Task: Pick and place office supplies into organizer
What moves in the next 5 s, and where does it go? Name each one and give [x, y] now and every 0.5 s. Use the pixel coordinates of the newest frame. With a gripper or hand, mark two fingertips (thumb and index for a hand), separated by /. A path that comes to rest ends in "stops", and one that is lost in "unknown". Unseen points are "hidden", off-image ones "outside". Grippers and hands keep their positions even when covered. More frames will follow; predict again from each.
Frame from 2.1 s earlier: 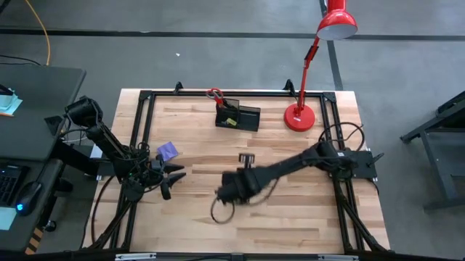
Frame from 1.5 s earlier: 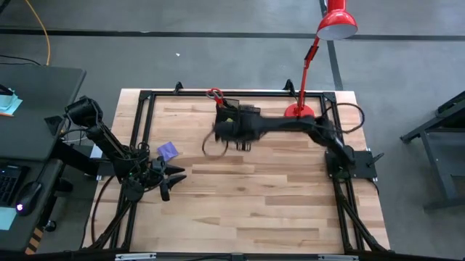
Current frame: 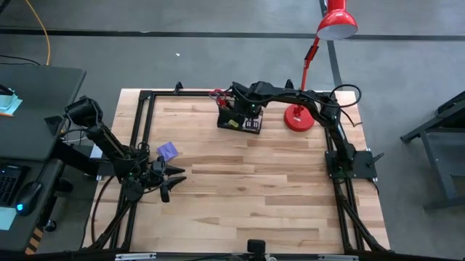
robot's left gripper: [185, 171]/[186, 177] [185, 170]/[186, 177] [185, 165]/[187, 171] [190, 167]/[192, 174] [191, 169]/[193, 176] [183, 151]/[187, 157] [166, 143]/[175, 153] [165, 145]/[175, 155] [166, 147]/[174, 158] [167, 149]/[173, 156] [175, 155]/[175, 156]
robot's right gripper: [250, 116]/[250, 115] [250, 118]/[251, 109] [239, 145]/[241, 136] [227, 214]/[225, 202] [220, 244]/[216, 231] [239, 235]/[237, 223] [243, 240]/[240, 228] stops

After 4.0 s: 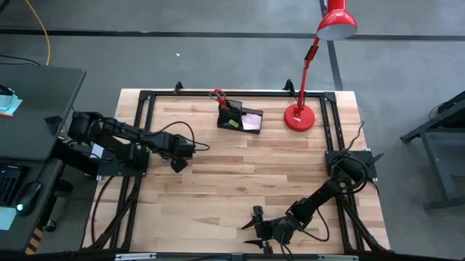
purple sticky note pad: hidden hidden hidden [172, 157] hidden hidden hidden hidden hidden hidden [239, 126]
robot's left gripper: [166, 147]/[174, 158] [167, 149]/[173, 156] [175, 155]/[175, 156] [189, 161]/[189, 161] [190, 164]/[191, 166] [175, 153]/[182, 160] [171, 152]/[177, 160] [175, 158]/[176, 159] [188, 158]/[188, 159] [211, 151]/[211, 151] [233, 132]/[233, 132]
robot's right gripper: [244, 243]/[242, 230] [244, 242]/[242, 230] [244, 240]/[242, 228] [244, 239]/[242, 227] [244, 238]/[243, 226] [244, 238]/[242, 226] [244, 237]/[242, 225] [244, 236]/[243, 224] [244, 234]/[243, 222] [255, 256]/[252, 244] outside/[264, 254]

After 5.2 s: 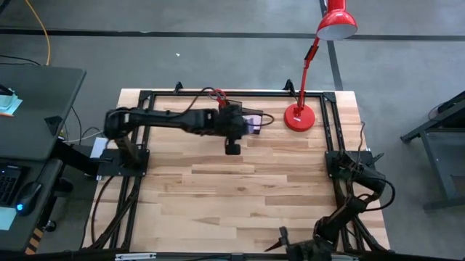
robot's left gripper: [244, 130]/[244, 130] [248, 123]/[248, 124] [248, 118]/[248, 119] [247, 118]/[247, 118] [250, 116]/[249, 118] [249, 111]/[248, 119] [255, 135]/[254, 142] [252, 172]/[249, 182] [220, 205]/[216, 215] [199, 195]/[196, 204] [195, 183]/[193, 193]
robot's right gripper: outside/[265, 253] outside/[265, 250] [265, 255]/[264, 242] [264, 253]/[263, 240] [264, 252]/[263, 239] [264, 251]/[264, 238] [264, 251]/[263, 238] outside/[249, 252] [263, 244]/[257, 232] [272, 223]/[267, 211] [279, 204]/[276, 192]

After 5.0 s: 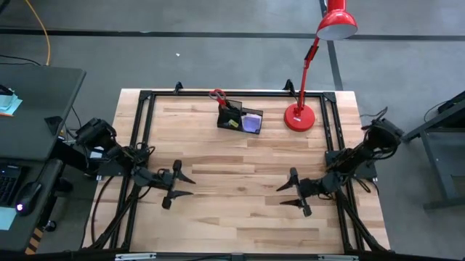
robot's left gripper: [195, 183]/[193, 193] [202, 177]/[199, 186] [206, 163]/[204, 172] [207, 148]/[206, 155] [204, 145]/[201, 153] [201, 145]/[199, 153] [194, 136]/[194, 144] [185, 133]/[188, 141] [182, 137]/[184, 145] stops
robot's right gripper: [279, 204]/[276, 192] [284, 191]/[282, 179] [290, 181]/[287, 169] [299, 176]/[296, 164] stops

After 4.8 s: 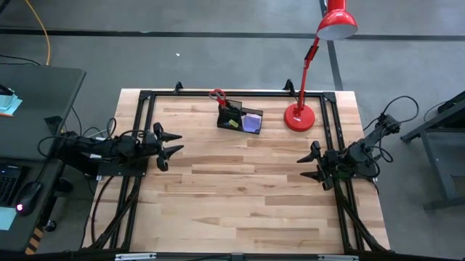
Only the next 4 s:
human hand: outside outside outside outside [8, 205]/[16, 194] [6, 201]/[16, 190] [10, 194]/[22, 185] [15, 196]/[25, 188] [15, 196]/[25, 188]

